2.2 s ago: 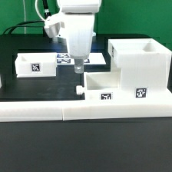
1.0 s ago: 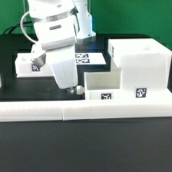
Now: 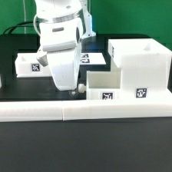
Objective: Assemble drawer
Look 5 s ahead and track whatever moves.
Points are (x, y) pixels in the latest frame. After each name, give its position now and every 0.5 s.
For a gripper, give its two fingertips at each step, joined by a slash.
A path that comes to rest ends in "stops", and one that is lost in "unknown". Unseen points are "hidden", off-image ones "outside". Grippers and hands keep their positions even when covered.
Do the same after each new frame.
robot gripper: (74, 96)/(78, 78) (75, 96)/(75, 79) (75, 96)/(75, 79) (75, 98)/(77, 80) (75, 98)/(78, 81) (76, 99)/(79, 81) (77, 99)/(79, 81) (77, 99)/(79, 81) (77, 99)/(79, 81) (78, 100)/(84, 83) (79, 101)/(83, 83)

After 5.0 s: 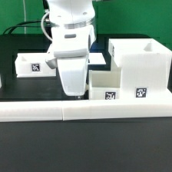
white drawer with knob: (106, 87) (113, 87) (118, 87) (122, 87) (125, 87) stops
white drawer cabinet: (141, 68) (140, 68) (140, 68) (139, 68) (139, 68) (138, 68) stops
robot gripper: (79, 101)/(83, 83) (86, 101)/(89, 84) (92, 101)/(93, 84) (95, 100)/(96, 83) (95, 97)/(96, 80) (82, 84)/(86, 69) (68, 71)/(76, 59) (59, 66)/(75, 56) (53, 62)/(75, 55) (46, 61)/(75, 56) (45, 56)/(73, 52)

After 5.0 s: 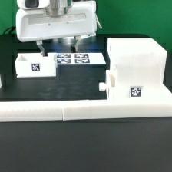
white drawer with knob: (36, 65) (36, 65) (36, 65) (36, 65) (37, 65) (37, 66) (39, 64) (44, 59) (47, 57) (51, 59) (58, 63)
robot gripper: (45, 56)/(73, 52) (45, 56)/(73, 53) (40, 59)/(66, 56) (40, 66)/(64, 64) (48, 66)/(59, 65) (53, 66)/(56, 65) (55, 63)/(58, 63) (60, 58)/(63, 57) (64, 55)/(67, 54) (64, 56)/(67, 55) (64, 58)/(66, 57)

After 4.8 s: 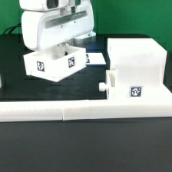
white drawer with knob: (56, 62) (62, 63) (69, 65) (83, 68) (85, 69) (88, 69) (90, 70) (90, 70) (91, 70) (92, 70) (97, 70)
robot gripper: (64, 58)/(67, 56) (63, 60)/(64, 58) (63, 64)/(64, 62) (78, 66)/(78, 64) (80, 66)/(80, 65) (82, 67)/(83, 66) (84, 68)/(84, 66) (84, 68)/(85, 67) (85, 69)/(85, 67) (87, 68)/(87, 67) (91, 68)/(91, 66)

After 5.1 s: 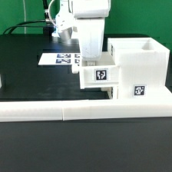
white drawer with knob: (98, 70) (98, 70) (99, 70) (100, 71) (100, 70) (102, 70) (102, 71) (102, 71) (102, 71) (102, 71) (109, 70)
robot gripper: (92, 68)/(91, 66) (91, 68)/(91, 66) (92, 68)/(91, 67) (92, 69)/(92, 67) (92, 68)/(91, 65) (93, 68)/(90, 61) (89, 69)/(85, 57) (78, 68)/(76, 55) (67, 66)/(66, 54) (60, 72)/(60, 59) (78, 78)/(76, 65)

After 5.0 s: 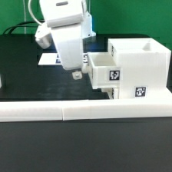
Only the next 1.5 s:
white drawer with knob: (109, 70) (125, 70) (128, 69) (128, 69)
robot gripper: (78, 78)/(76, 65) (96, 78)/(93, 64) (94, 80)/(94, 66) (76, 72)/(82, 59)

